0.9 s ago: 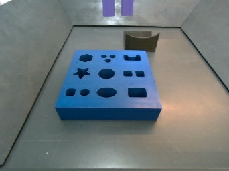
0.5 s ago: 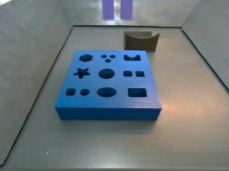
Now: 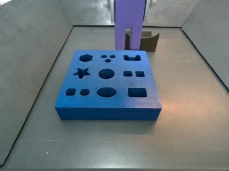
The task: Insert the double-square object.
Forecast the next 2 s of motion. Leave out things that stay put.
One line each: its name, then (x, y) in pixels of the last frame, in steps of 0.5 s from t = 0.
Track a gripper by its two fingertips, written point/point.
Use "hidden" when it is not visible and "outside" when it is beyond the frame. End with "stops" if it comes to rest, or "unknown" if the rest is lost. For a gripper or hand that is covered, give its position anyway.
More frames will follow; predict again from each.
purple double-square peg: (129, 22) (126, 43) (129, 51) (133, 56) (136, 56)
robot gripper: (115, 21)/(144, 21) (112, 44)/(141, 44) (116, 52)/(143, 51) (120, 57)/(146, 56) (123, 58)/(149, 57)

